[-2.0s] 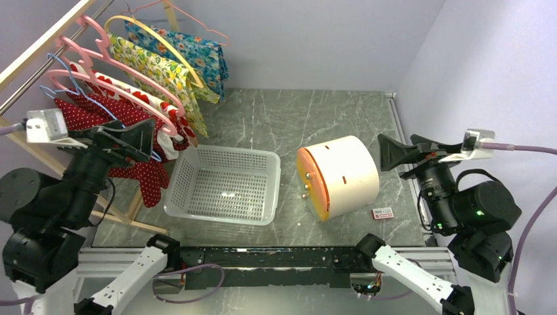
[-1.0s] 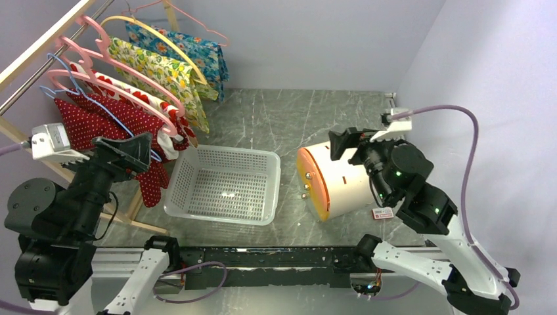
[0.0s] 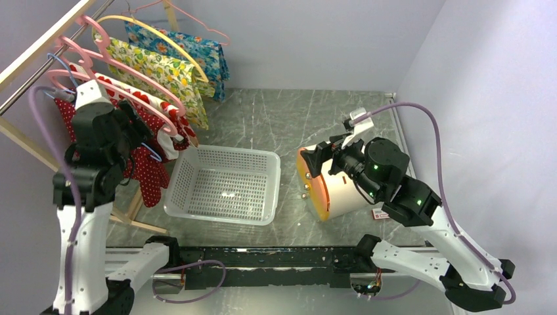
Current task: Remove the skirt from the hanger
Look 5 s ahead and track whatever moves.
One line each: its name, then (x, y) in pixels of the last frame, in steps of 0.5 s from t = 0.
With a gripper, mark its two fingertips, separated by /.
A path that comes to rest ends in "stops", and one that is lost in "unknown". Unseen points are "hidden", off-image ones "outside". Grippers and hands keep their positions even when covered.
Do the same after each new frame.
blue wire hanger: (97, 116) (97, 116) (97, 116) (97, 119) (94, 119) (94, 120) (95, 126) (100, 136) (103, 141) (104, 141) (101, 138)
red polka-dot skirt: (120, 152) (120, 152) (122, 152) (122, 157) (114, 157) (113, 159) (116, 164) (129, 175) (135, 178) stops
robot's left gripper: (120, 134)/(143, 123) (119, 120)/(128, 115) (120, 117)/(124, 115) (114, 118)/(115, 118) (102, 122)/(103, 122) (114, 115)/(115, 115) (119, 114)/(119, 114) (120, 129)/(120, 128) (126, 133)/(127, 133) stops
robot's right gripper: (302, 150)/(329, 137) (295, 152)/(322, 138) (299, 148)/(326, 133) (300, 147)/(327, 133) (291, 145)/(318, 131) (286, 145)/(312, 130) (274, 158)/(296, 139) (225, 174)/(244, 154) (169, 191)/(189, 165) (140, 205)/(160, 178) (131, 194)/(148, 175)

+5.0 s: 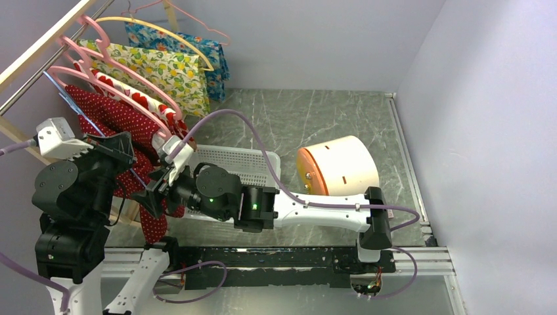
blue wire hanger: (101, 137) (99, 134) (123, 146) (151, 153) (160, 161) (164, 169) (170, 170) (171, 166) (168, 160) (169, 159) (173, 162)
red polka-dot skirt: (135, 178) (135, 178) (151, 190) (171, 190) (172, 194) (171, 202) (172, 202) (174, 198) (176, 194) stops
robot's left gripper: (127, 133)/(127, 132) (130, 132)/(131, 132) (132, 141)/(158, 133) (136, 140)/(161, 135) (152, 130)/(168, 126) (159, 132)/(162, 132) (155, 132)/(158, 131) (153, 124)/(156, 123) (154, 116)/(157, 117) (157, 116)/(160, 117) (168, 119)/(170, 120)
robot's right gripper: (131, 193)/(147, 175) (135, 181)/(139, 178) (164, 171)/(164, 171) (207, 161)/(207, 161) (219, 166)/(219, 166) (217, 175)/(217, 175) (241, 176)/(255, 152) (282, 168)/(307, 152) (244, 188)/(262, 164) (223, 200)/(233, 179) (209, 192)/(216, 175)

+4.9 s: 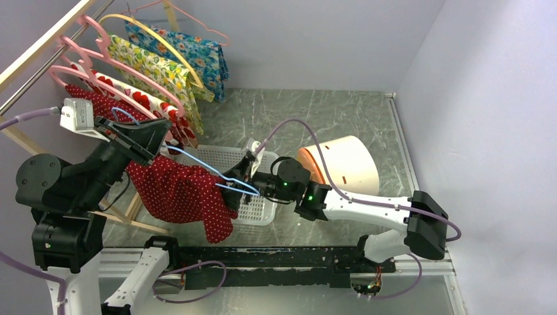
blue wire hanger: (172, 161) (175, 167) (178, 177) (178, 182) (177, 185) (174, 186) (172, 187) stops
red polka-dot skirt: (179, 193) (182, 194) (193, 181) (211, 163) (242, 143) (242, 141) (242, 138) (238, 144) (226, 166) (223, 176) (225, 180)
robot's left gripper: (167, 119)/(169, 119) (171, 124)/(174, 125) (175, 138)/(178, 140) (175, 145)/(178, 147) (175, 150)/(178, 152) (166, 151)/(169, 151) (156, 151)/(159, 151) (155, 151)/(158, 151) stops
robot's right gripper: (210, 194)/(218, 177) (204, 182)/(205, 177) (205, 135)/(205, 134) (218, 95)/(218, 94) (260, 55)/(261, 55) (307, 51)/(307, 51) (262, 67)/(262, 67) (229, 115)/(229, 115) (215, 133)/(215, 133) (222, 138)/(222, 138) (227, 127)/(227, 127)

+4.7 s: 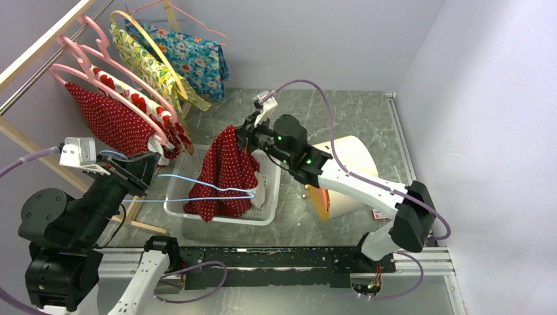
blue wire hanger: (171, 187) (169, 188) (169, 188) (169, 188) (169, 188) (169, 188) (169, 188) (170, 190) (172, 186) (171, 180) (155, 168)
robot's left gripper: (155, 152)/(158, 152) (152, 151)/(155, 152) (153, 152)/(156, 152) (153, 153)/(156, 153) (152, 153)/(156, 153) (154, 154)/(157, 154) (154, 154)/(157, 154) (156, 155)/(159, 154) (155, 155)/(161, 155) (140, 154)/(169, 152) (100, 162)/(133, 162)
robot's right gripper: (228, 130)/(228, 130) (209, 170)/(209, 170) (218, 184)/(219, 184) (218, 195)/(233, 178) (246, 188)/(266, 169) (272, 159)/(297, 137) (237, 197)/(247, 170) (229, 194)/(232, 184) (228, 194)/(228, 194) (229, 187)/(229, 187) (215, 177)/(215, 177)

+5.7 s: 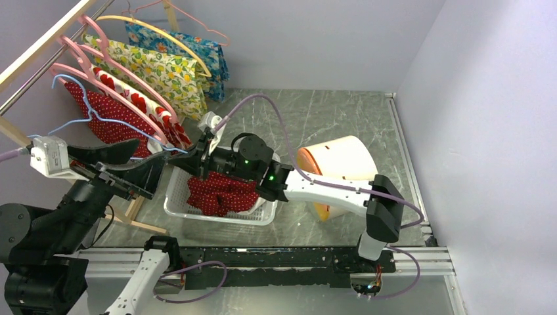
blue wire hanger: (104, 133) (90, 132) (77, 131) (92, 118) (87, 132) (67, 122) (69, 125) (75, 131) (81, 133) stops
red polka-dot skirt: (119, 123) (119, 123) (119, 123) (119, 123) (119, 123) (119, 123) (119, 123) (119, 124) (118, 125) (114, 129) (110, 134)
robot's left gripper: (140, 138)/(168, 149) (157, 134)/(180, 149) (154, 137)/(178, 154) (152, 140)/(176, 157) (149, 141)/(174, 157) (144, 141)/(170, 155) (117, 148)/(150, 159) (108, 158)/(142, 168) (99, 165)/(134, 176) (80, 175)/(111, 182) (49, 194)/(69, 195)
robot's right gripper: (168, 159)/(168, 158) (143, 155)/(143, 155) (144, 161)/(144, 161) (146, 148)/(146, 148) (139, 177)/(145, 169) (171, 191)/(194, 163) (183, 181)/(208, 158) (151, 142)/(177, 123) (143, 136)/(157, 125) (145, 129)/(146, 129) (146, 128)/(147, 128)

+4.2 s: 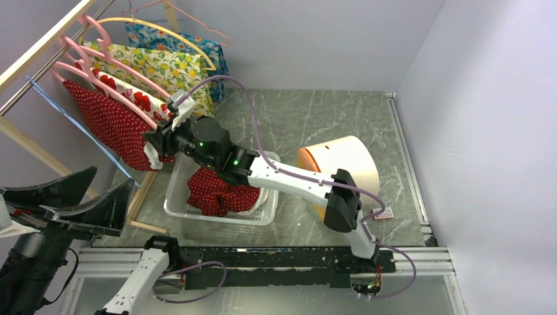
pink plastic hanger: (107, 96) (103, 95) (99, 94) (96, 97) (115, 103) (135, 110) (193, 141) (220, 145) (231, 145) stops
red polka-dot skirt: (117, 126) (112, 131) (108, 137) (105, 146) (125, 154) (146, 162) (202, 179) (219, 183) (231, 185) (233, 185) (233, 190)
robot's left gripper: (97, 165)/(131, 176) (56, 192)/(81, 196) (55, 190)/(74, 191) (66, 185)/(83, 184) (74, 179)/(91, 178) (82, 176)/(100, 175) (124, 149)/(145, 150) (187, 110)/(196, 111) (202, 113)/(210, 112) (212, 108)/(221, 106) (222, 103)/(226, 103)
robot's right gripper: (143, 134)/(149, 129) (146, 130)/(147, 129) (149, 126)/(149, 126) (149, 124)/(149, 124) (152, 123)/(153, 122) (185, 116)/(185, 115) (233, 138)/(233, 137) (258, 142)/(259, 142) (270, 139)/(270, 138) stops

